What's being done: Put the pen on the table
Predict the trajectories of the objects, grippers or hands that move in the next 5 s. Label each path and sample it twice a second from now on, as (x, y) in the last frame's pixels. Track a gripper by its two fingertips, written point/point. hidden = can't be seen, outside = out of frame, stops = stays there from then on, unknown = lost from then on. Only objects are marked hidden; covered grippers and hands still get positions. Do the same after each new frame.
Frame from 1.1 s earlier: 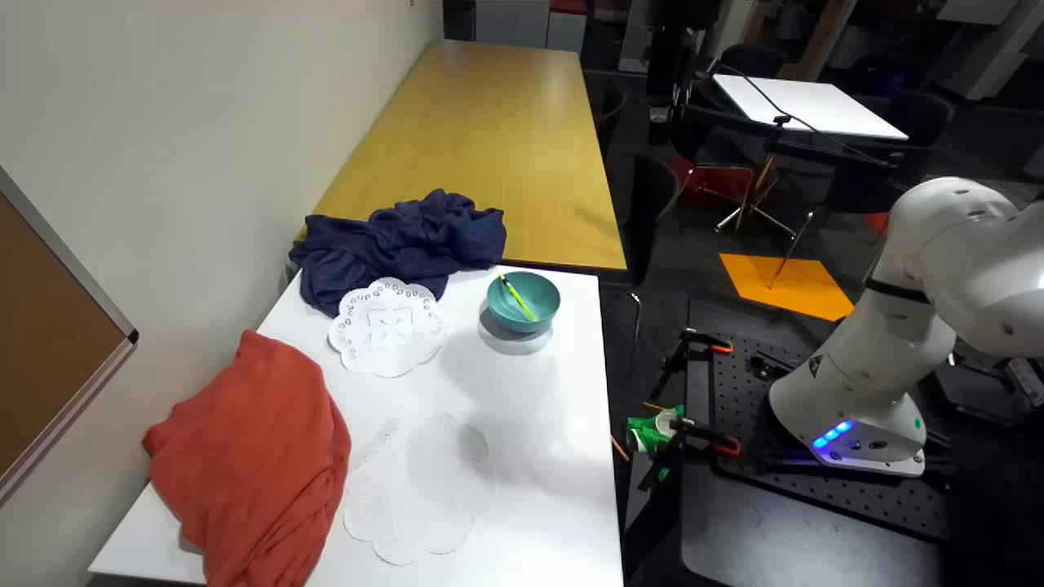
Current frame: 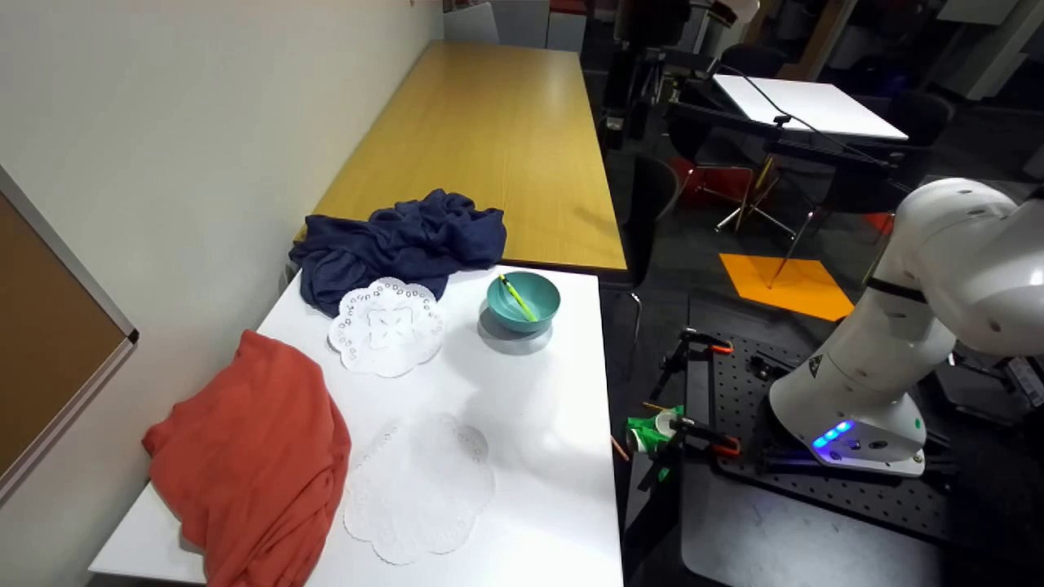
gripper: (630, 139)/(611, 149) (596, 164)/(569, 175) (578, 202)/(548, 215) (562, 232)/(531, 245) (546, 246)/(516, 260) (541, 252)/(511, 265) (542, 266)/(514, 281) (533, 276)/(506, 292) (524, 286)/(506, 297) (514, 291)/(509, 293) (508, 270)/(504, 273)

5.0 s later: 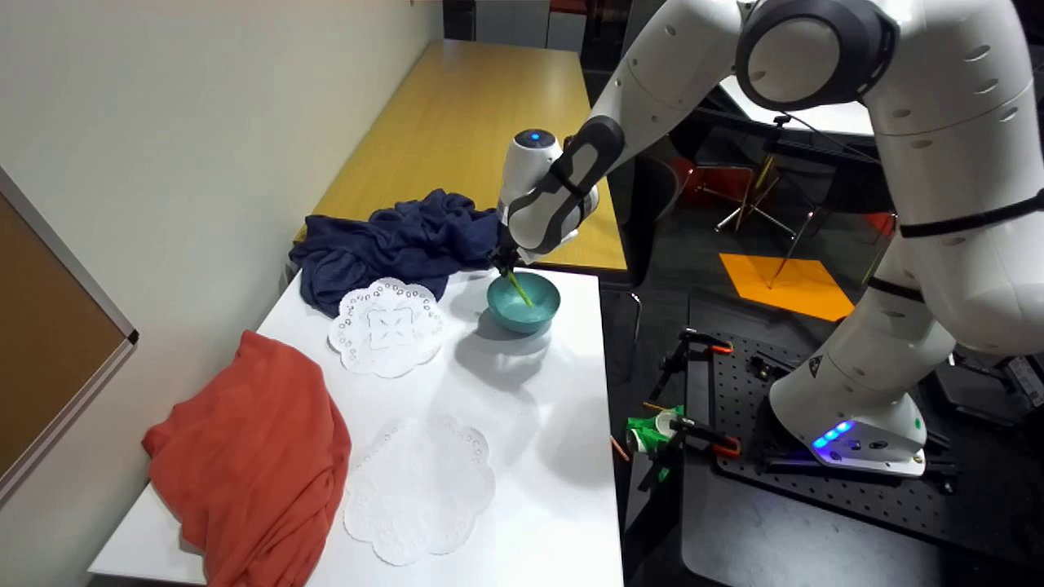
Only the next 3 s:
yellow-green pen: (517, 284) (512, 281) (502, 302) (489, 326) (478, 345) (470, 356) (465, 364)
gripper: (508, 270)/(504, 273) (501, 258)/(496, 262) (483, 287)/(480, 291) (473, 313)/(471, 318) (464, 334)/(459, 343) (456, 308)/(444, 337) (462, 286)/(449, 320)

